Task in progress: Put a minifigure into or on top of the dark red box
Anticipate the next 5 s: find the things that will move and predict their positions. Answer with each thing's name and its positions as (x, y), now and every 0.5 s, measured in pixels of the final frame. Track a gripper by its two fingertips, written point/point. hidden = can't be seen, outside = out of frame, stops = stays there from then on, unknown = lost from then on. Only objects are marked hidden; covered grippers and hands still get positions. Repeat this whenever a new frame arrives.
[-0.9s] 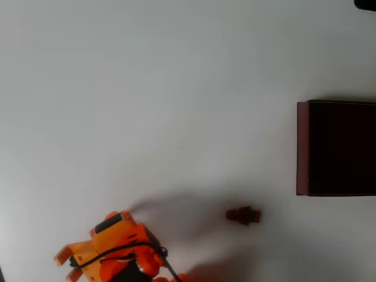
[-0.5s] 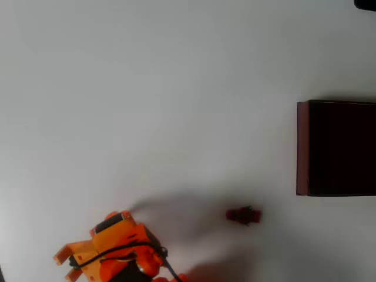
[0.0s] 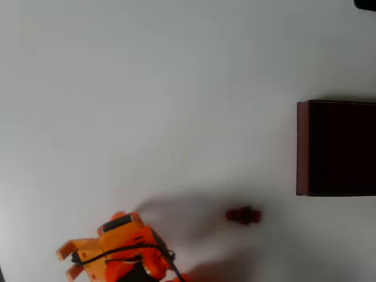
gripper: (127, 224)/(125, 219) (141, 216)/(141, 196) (217, 188)/(223, 165) (246, 199)/(254, 174) (240, 222)/(246, 185) (256, 232)/(268, 199) (250, 230)/(260, 192) (246, 231)/(255, 193) (244, 230)/(252, 196) (244, 229)/(249, 201) (244, 227)/(248, 205)

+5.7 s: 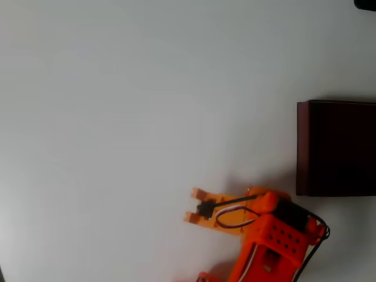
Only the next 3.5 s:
gripper: (246, 227)/(249, 213) (248, 229)/(249, 225) (253, 221)/(254, 218) (270, 196)/(271, 194) (340, 184)/(343, 182) (340, 166)/(342, 165) (317, 157)/(338, 145) (187, 178)/(190, 168)

